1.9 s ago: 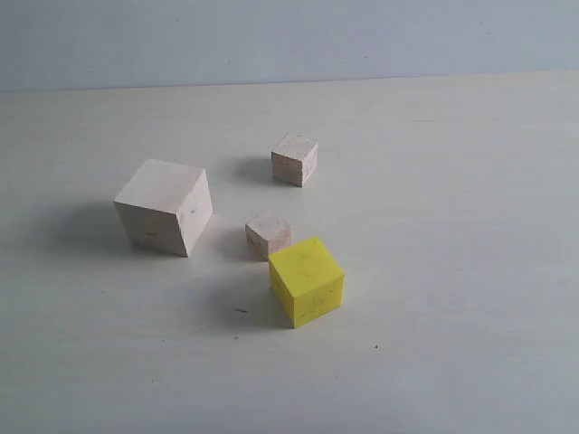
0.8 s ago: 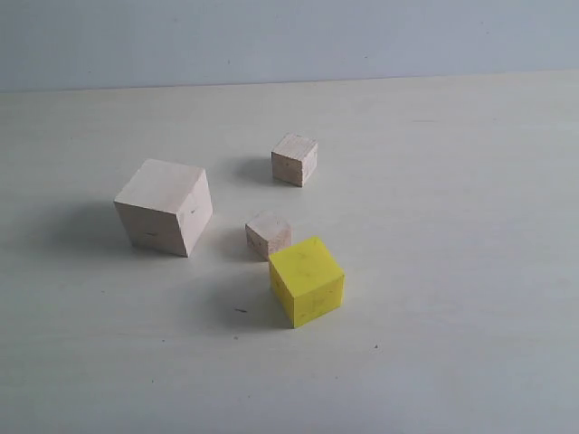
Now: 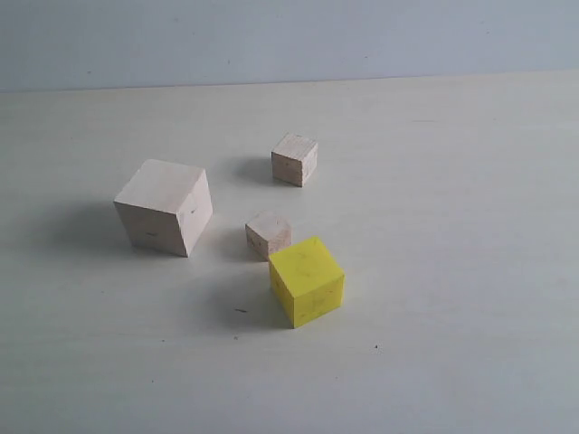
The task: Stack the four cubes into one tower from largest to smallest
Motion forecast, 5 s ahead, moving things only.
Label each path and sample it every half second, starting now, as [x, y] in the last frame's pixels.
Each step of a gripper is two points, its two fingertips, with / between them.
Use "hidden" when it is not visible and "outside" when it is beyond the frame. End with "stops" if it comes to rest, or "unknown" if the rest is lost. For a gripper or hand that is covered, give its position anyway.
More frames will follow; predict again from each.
large wooden cube: [165, 207] [165, 207] [165, 207] [165, 207] [165, 207] [165, 207] [177, 211] [214, 217] [231, 220] [238, 219] [238, 219]
smallest wooden cube: [269, 236] [269, 236] [269, 236] [269, 236] [269, 236] [269, 236] [269, 236] [278, 235] [288, 235] [297, 236] [297, 236]
robot's left gripper: outside outside outside outside [69, 117]/[70, 117] [117, 159]/[118, 159] [144, 190]/[145, 190] [179, 219]/[179, 219] [190, 218]/[191, 218] [204, 217]/[204, 217] [205, 220]/[206, 220]
robot's right gripper: outside outside outside [498, 124]/[499, 123] [497, 104]/[497, 104] [497, 109]/[497, 109] stops

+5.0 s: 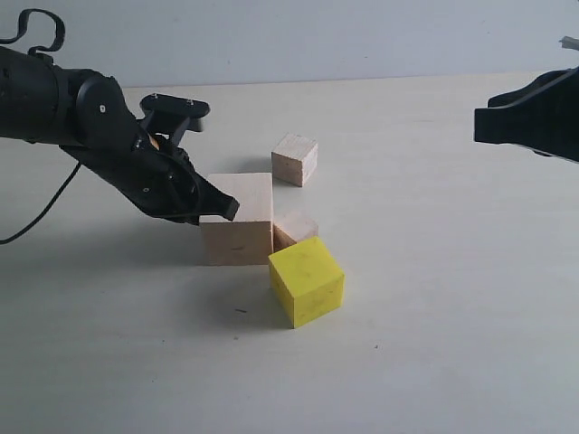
yellow cube: [307, 281] [307, 281] [307, 281] [307, 281] [307, 281] [307, 281] [307, 281] [307, 281] [307, 281] [313, 288] [322, 297]
robot's left gripper: [205, 220]/[206, 220] [206, 222]/[207, 222] [201, 211]/[201, 211] [108, 68]/[108, 68] outside outside outside outside outside outside outside
robot's right gripper: [494, 109]/[495, 109] [494, 109]/[495, 109] [494, 109]/[495, 109] [478, 129]/[478, 129] [351, 247]/[356, 244] [289, 253]/[341, 227] [253, 267]/[305, 237] [265, 256]/[328, 223] [269, 272]/[332, 243] [275, 283]/[335, 256] [285, 287]/[333, 266]

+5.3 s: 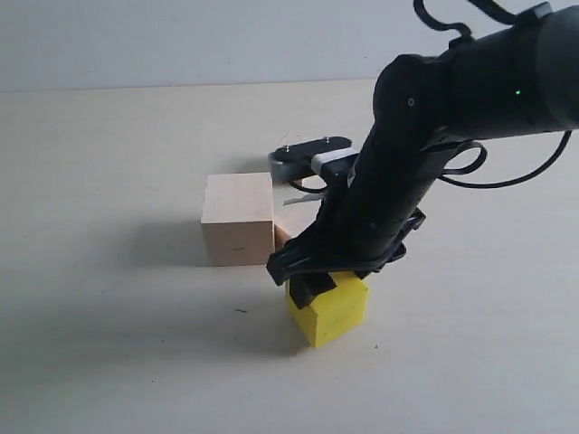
yellow cube: [327, 302] [299, 168] [241, 154] [240, 165] [238, 171] [237, 173] [235, 176] stops
robot's right gripper: [294, 301]/[345, 279] [262, 161]/[327, 158] [197, 137]/[268, 138] [202, 151]/[268, 153] [201, 163]/[263, 165] [204, 160]/[265, 163] [204, 164]/[265, 167] [202, 164]/[263, 169] [199, 164]/[267, 169] [199, 164]/[267, 169] [196, 169]/[265, 178]

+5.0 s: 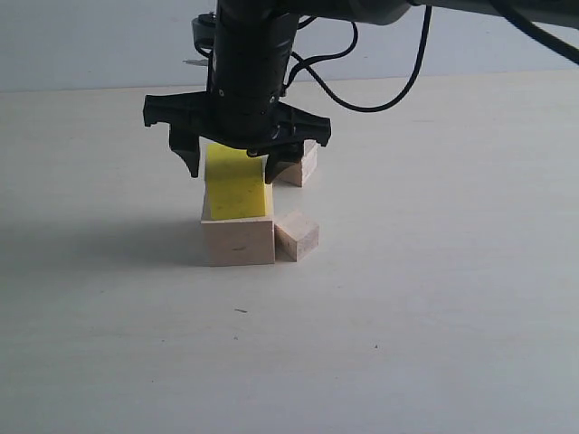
medium wooden cube: [295, 160] [295, 160] [295, 160] [295, 160] [295, 160] [295, 160] [295, 160] [295, 160] [295, 160] [297, 161] [306, 125]
robot's right gripper: [196, 169]/[265, 178] [198, 175]/[268, 183] [189, 154]/[262, 166] [285, 72]/[335, 57] [384, 65]/[384, 65] [331, 138]/[336, 130] [302, 143]/[329, 109] [285, 154]/[308, 118] [286, 166]/[312, 125] [292, 170]/[310, 144] [309, 135]/[336, 113]

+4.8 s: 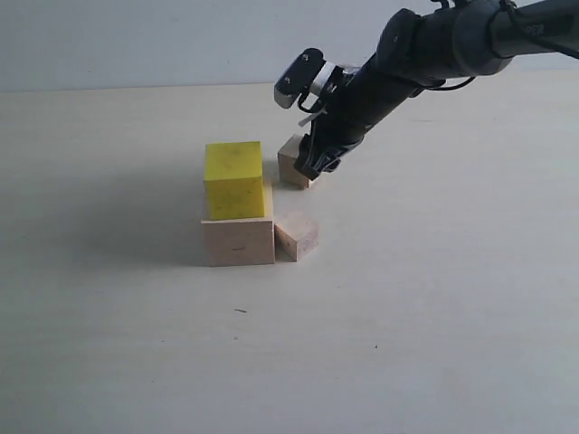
medium wooden cube: [300, 162] [315, 69] [280, 68] [229, 119] [239, 131] [235, 138] [237, 146] [237, 146] [235, 146] [234, 147] [232, 151]
robot's right gripper: [300, 169]/[318, 143] [323, 76]/[362, 63] [225, 35]/[288, 39] [205, 109]/[270, 112] [207, 107]/[272, 105] [201, 129]/[261, 120] [203, 137]/[262, 129] [202, 134]/[261, 127] [204, 140]/[262, 132] [202, 142]/[260, 135] [201, 146]/[259, 138]

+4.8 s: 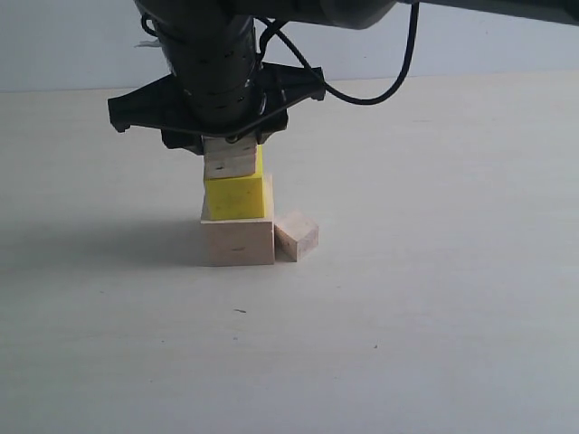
robot's right gripper: [198, 145]/[256, 137] [204, 145]/[262, 138] [204, 144]/[262, 138] [204, 144]/[262, 138] [197, 142]/[256, 137] [198, 142]/[256, 137] [203, 144]/[261, 139] [201, 143]/[259, 138] [200, 143]/[259, 138] [195, 143]/[262, 137] [186, 146]/[266, 140]

